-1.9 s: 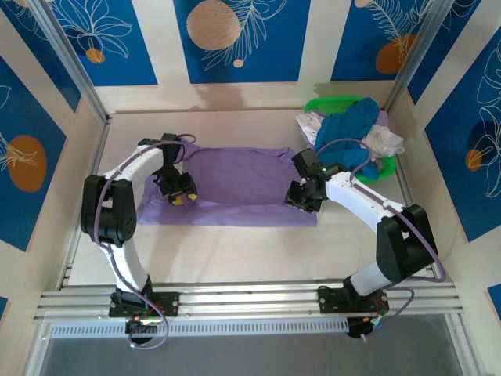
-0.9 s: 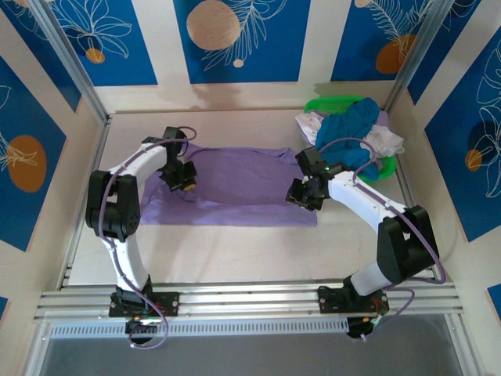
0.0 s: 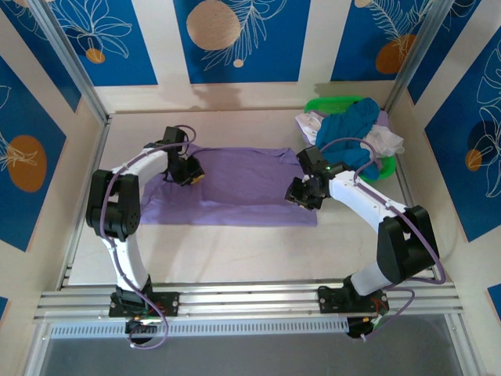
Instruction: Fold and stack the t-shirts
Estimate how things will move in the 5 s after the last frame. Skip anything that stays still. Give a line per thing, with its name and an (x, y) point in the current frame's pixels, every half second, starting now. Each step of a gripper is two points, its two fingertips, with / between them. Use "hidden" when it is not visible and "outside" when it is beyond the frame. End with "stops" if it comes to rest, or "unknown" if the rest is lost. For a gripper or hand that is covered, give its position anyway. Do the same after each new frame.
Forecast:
robot's left gripper: (198, 179)/(202, 176) (174, 165)/(182, 161) (174, 171)/(181, 169) (170, 171)/(177, 170) (172, 175)/(172, 175) (160, 166)/(160, 166) (162, 169)/(162, 169) (159, 169)/(159, 169) (154, 164)/(162, 161) (156, 183)/(167, 178) (169, 214)/(180, 208)
robot's right gripper: (290, 199)/(299, 203) (269, 191)/(278, 194) (240, 182)/(248, 185) (230, 185)/(238, 188) (216, 179)/(223, 183) (199, 181)/(206, 186) (194, 179)/(199, 183) (197, 179)/(198, 180) (203, 173)/(209, 177) (227, 184)/(236, 188) (236, 208)/(245, 212)

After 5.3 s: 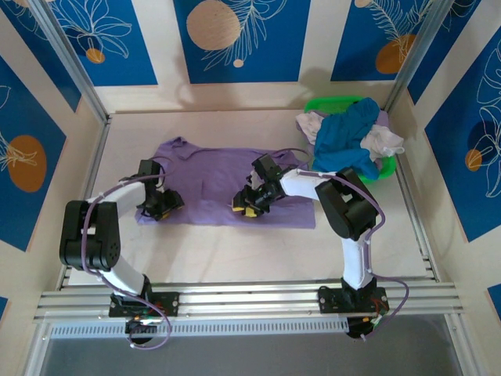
purple t-shirt: (225, 187) (221, 194) (219, 199) (220, 199) (218, 201) (213, 206) stops
robot's left gripper: (168, 215)/(180, 207) (160, 230)/(173, 221) (157, 218)/(170, 209) (170, 220)/(182, 211) (170, 220)/(182, 211) (161, 227)/(173, 217) (153, 189)/(166, 179) (163, 184)/(172, 178) (169, 177)/(170, 176) (169, 168)/(169, 168) (169, 168)/(169, 168)
robot's right gripper: (234, 210)/(243, 214) (231, 217)/(240, 222) (233, 207)/(243, 211) (234, 203)/(243, 207) (231, 215)/(240, 219) (227, 222)/(237, 226) (240, 188)/(250, 192) (261, 165)/(272, 168) (267, 159)/(278, 161) (266, 170)/(277, 170) (265, 178)/(273, 178)

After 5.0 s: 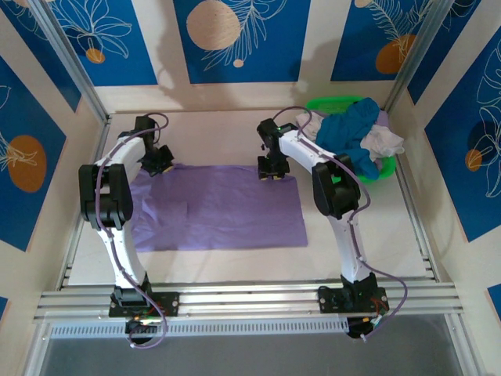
purple t-shirt: (212, 208) (212, 208) (213, 207) (214, 211) (214, 215) stops
robot's left gripper: (169, 168)/(169, 168) (170, 169)/(170, 169) (168, 165)/(168, 165) (166, 169)/(166, 169) (163, 189)/(163, 189) (162, 217)/(165, 216) (146, 201)/(157, 195) (150, 183)/(159, 179) (149, 184)/(156, 181) (153, 185)/(159, 183) (156, 186)/(157, 186)
robot's right gripper: (265, 178)/(273, 178) (271, 176)/(272, 176) (281, 175)/(281, 175) (298, 176)/(299, 176) (304, 192)/(304, 192) (301, 205)/(309, 203) (283, 197)/(292, 195) (265, 198)/(274, 198) (261, 201)/(270, 201) stops

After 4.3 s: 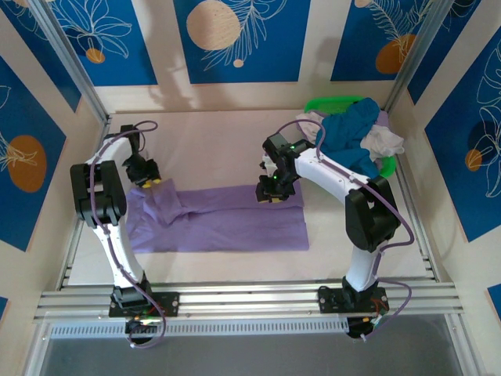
robot's left gripper: (151, 185)/(157, 182) (157, 187)/(158, 186) (152, 179)/(152, 179) (153, 188)/(153, 188) (151, 186)/(151, 186) (154, 203)/(158, 201) (155, 203)/(161, 199) (156, 206)/(162, 202) (158, 197)/(158, 197) (159, 194)/(159, 194) (160, 192)/(160, 192)
robot's right gripper: (261, 201)/(270, 201) (261, 201)/(270, 201) (261, 201)/(270, 201) (258, 202)/(267, 202) (238, 207)/(247, 207) (221, 213)/(230, 213) (222, 213)/(231, 213) (222, 213)/(231, 213) (217, 215)/(226, 215) (181, 222)/(191, 219) (170, 219)/(181, 218)

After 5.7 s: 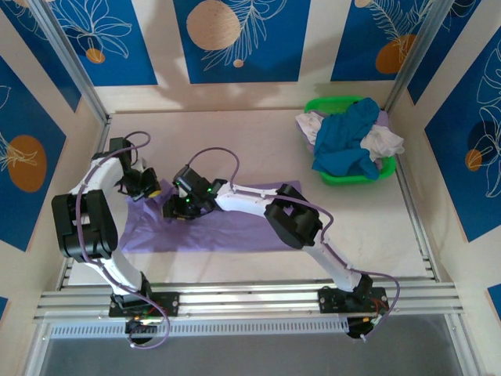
robot's left gripper: (159, 192)/(159, 192) (157, 194)/(157, 194) (150, 196)/(150, 196) (146, 210)/(146, 210) (146, 233)/(147, 233) (145, 247)/(154, 240) (130, 222)/(136, 216) (129, 216)/(135, 211) (134, 216)/(140, 211) (135, 209)/(136, 209) (130, 196)/(130, 196)
robot's right gripper: (166, 215)/(175, 216) (170, 212)/(171, 212) (176, 213)/(176, 214) (184, 215)/(184, 215) (191, 223)/(192, 223) (199, 226)/(202, 227) (205, 217)/(213, 220) (219, 219)/(227, 222) (223, 225)/(231, 228) (224, 229)/(232, 233) (227, 234)/(235, 238)

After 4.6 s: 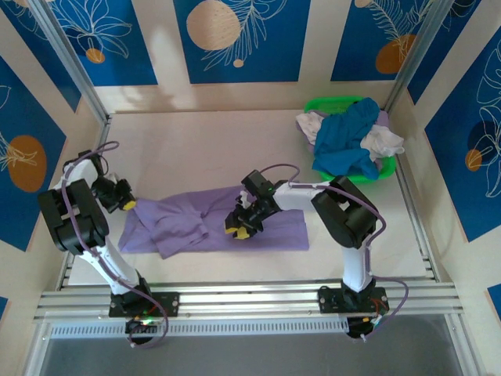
robot's left gripper: (134, 206)/(134, 206) (129, 192)/(129, 192) (132, 186)/(132, 186) (132, 185)/(136, 179) (137, 200)/(141, 194) (137, 197)/(141, 193) (138, 190)/(138, 190) (134, 189)/(139, 184) (136, 199)/(141, 193) stops

